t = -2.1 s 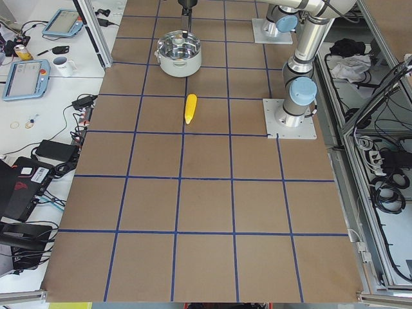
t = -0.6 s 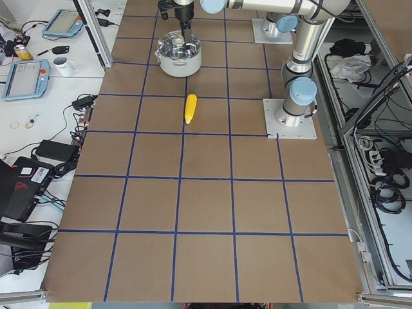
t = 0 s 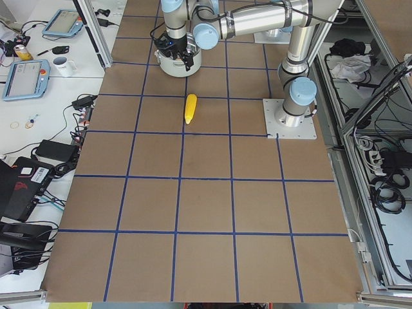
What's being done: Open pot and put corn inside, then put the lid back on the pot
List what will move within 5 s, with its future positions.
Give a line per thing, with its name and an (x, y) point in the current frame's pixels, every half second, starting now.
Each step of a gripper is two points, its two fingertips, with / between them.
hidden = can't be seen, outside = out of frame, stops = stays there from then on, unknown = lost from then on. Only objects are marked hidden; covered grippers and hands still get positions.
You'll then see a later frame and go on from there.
yellow corn cob: (191, 108) (191, 108) (191, 108) (191, 108) (191, 108) (191, 108) (191, 108) (187, 95) (183, 76) (178, 57) (177, 51)
robot's left gripper: (188, 70)/(176, 60) (197, 83)/(181, 78) (195, 91)/(179, 89) (194, 95)/(177, 96) (194, 102)/(178, 103) (199, 104)/(183, 106) (199, 107)/(187, 109) (199, 106)/(193, 107) (191, 92)/(184, 94) (183, 62)/(177, 63) (183, 39)/(176, 39)
robot's right gripper: (187, 12)/(186, 2) (172, 36)/(173, 27) (173, 45)/(174, 35) (174, 45)/(175, 37) (175, 44)/(176, 36) (176, 44)/(177, 38) (176, 43)/(176, 38) (174, 32)/(175, 27) (178, 12)/(179, 7) outside outside

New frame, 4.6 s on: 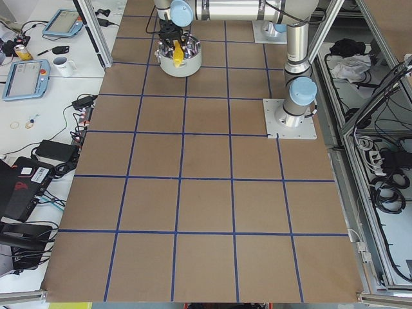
yellow corn cob: (178, 53) (176, 50) (175, 47) (174, 45) (173, 45) (174, 48) (175, 51) stops
robot's left gripper: (183, 56)/(177, 57) (182, 38)/(176, 38) (179, 41)/(173, 42) (176, 45)/(171, 45) (176, 44)/(171, 45) (177, 47)/(171, 48) (181, 46)/(168, 48) (181, 38)/(166, 39) (181, 42)/(164, 41) (181, 57)/(164, 54) (191, 59)/(176, 53)

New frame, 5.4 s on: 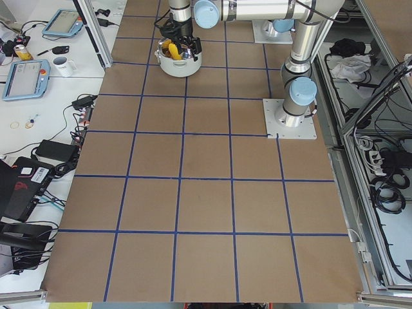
glass pot lid: hidden (187, 12) (186, 18) (184, 28) (182, 38) (181, 43) stops
robot's left gripper: (196, 61)/(182, 55) (194, 60)/(186, 51) (192, 54)/(191, 42) (193, 47)/(192, 34) (189, 47)/(189, 33) (188, 48)/(187, 35) stops
robot's right gripper: outside (187, 2)/outside (179, 28)/(181, 24) (180, 40)/(181, 35) (179, 40)/(180, 34) (179, 40)/(180, 35) (177, 42)/(178, 37) stops

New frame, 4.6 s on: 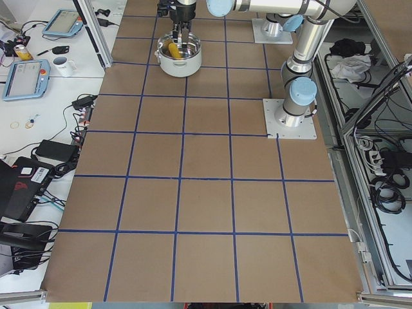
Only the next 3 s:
robot's right gripper: (176, 43)/(177, 38) (176, 44)/(177, 38) (175, 44)/(177, 34) (177, 22)/(179, 12) outside outside outside

